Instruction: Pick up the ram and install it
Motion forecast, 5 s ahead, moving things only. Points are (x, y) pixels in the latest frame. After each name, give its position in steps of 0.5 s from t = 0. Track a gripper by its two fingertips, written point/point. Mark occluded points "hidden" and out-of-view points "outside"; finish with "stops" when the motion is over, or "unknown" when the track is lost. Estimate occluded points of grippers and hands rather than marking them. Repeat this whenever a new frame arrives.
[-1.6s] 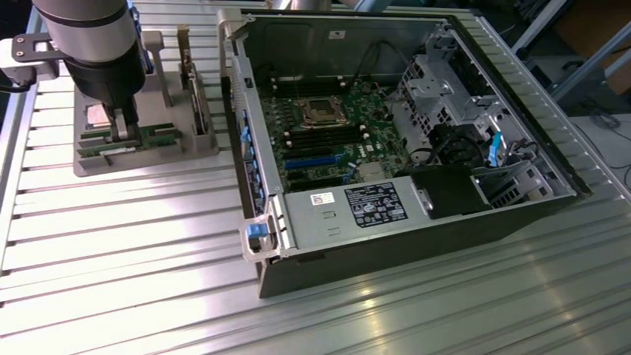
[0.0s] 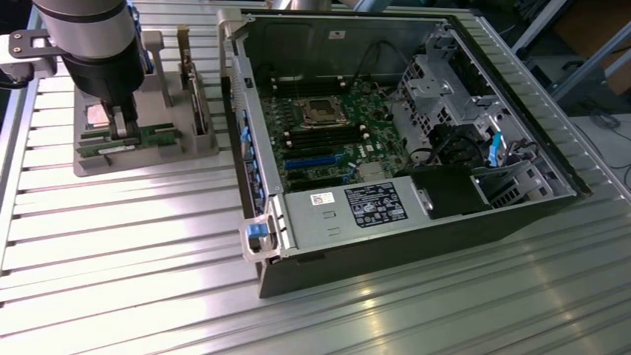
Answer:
green RAM stick: (126, 145) (126, 144) (125, 142) (125, 141) (124, 139) (124, 138) (123, 137) (122, 136) (121, 134) stops
robot gripper: (131, 144)/(130, 140) (131, 143)/(130, 139) (130, 141)/(129, 137) (130, 140)/(129, 136) (129, 138)/(128, 134) (129, 137)/(128, 133) (128, 136)/(127, 132) (127, 134)/(126, 130) (126, 132)/(125, 128) stops

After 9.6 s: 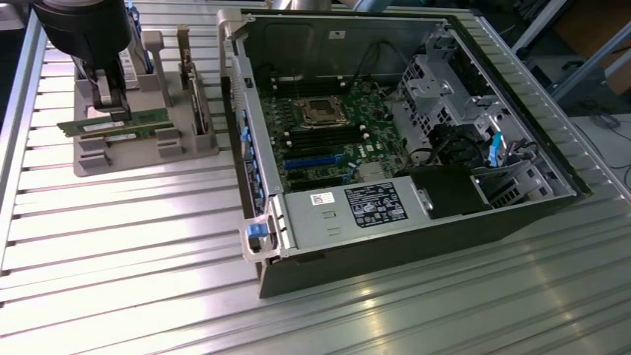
green RAM stick: (114, 122) (114, 122) (113, 121) (112, 119) (112, 118) (111, 117) (110, 115) (110, 114) stops
robot gripper: (121, 120)/(120, 116) (121, 120)/(120, 116) (120, 119)/(119, 115) (119, 117)/(118, 113) (119, 115)/(118, 112) (118, 114)/(117, 110) (117, 112)/(116, 108) (117, 111)/(116, 107) stops

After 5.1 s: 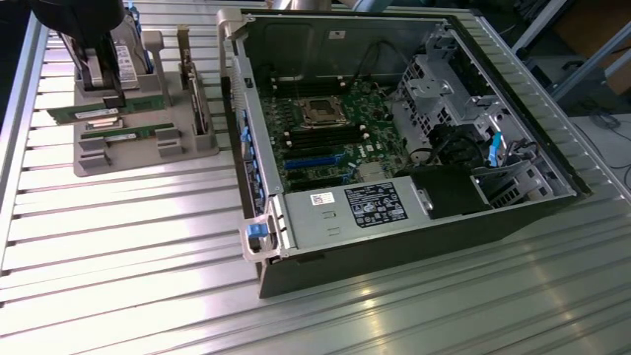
green RAM stick: (107, 109) (107, 108) (106, 106) (104, 105) (104, 103) (102, 100) (101, 97) (100, 95) (99, 92) (97, 88) (96, 86)
robot gripper: (114, 106)/(114, 103) (114, 105)/(114, 101) (114, 103)/(113, 99) (112, 102)/(112, 98) (112, 99)/(111, 95) (110, 96)/(110, 92) (109, 94)/(109, 90) (108, 92)/(108, 88) (107, 89)/(107, 85) (104, 84)/(104, 80) (104, 82)/(104, 78)

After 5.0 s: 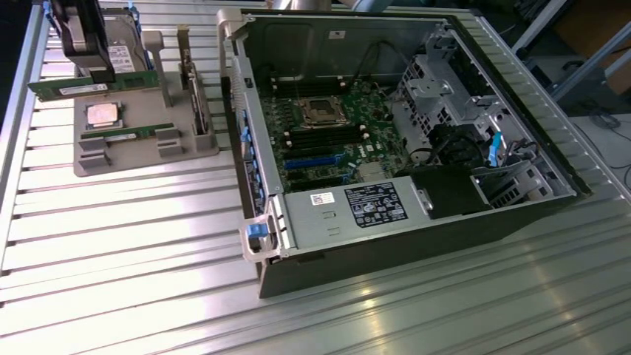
green RAM stick: (96, 86) (94, 83) (92, 79) (90, 76) (88, 72) (85, 67) (84, 64) (83, 62) (81, 58) (78, 54) (76, 50)
robot gripper: (104, 82)/(104, 78) (102, 79)/(102, 75) (100, 75)/(100, 71) (99, 72)/(99, 68) (96, 68)/(96, 64) (94, 64)/(94, 60) (93, 60)/(93, 56) (93, 58)/(93, 54) (91, 53)/(91, 49) (89, 49)/(89, 45) (87, 45)/(87, 41)

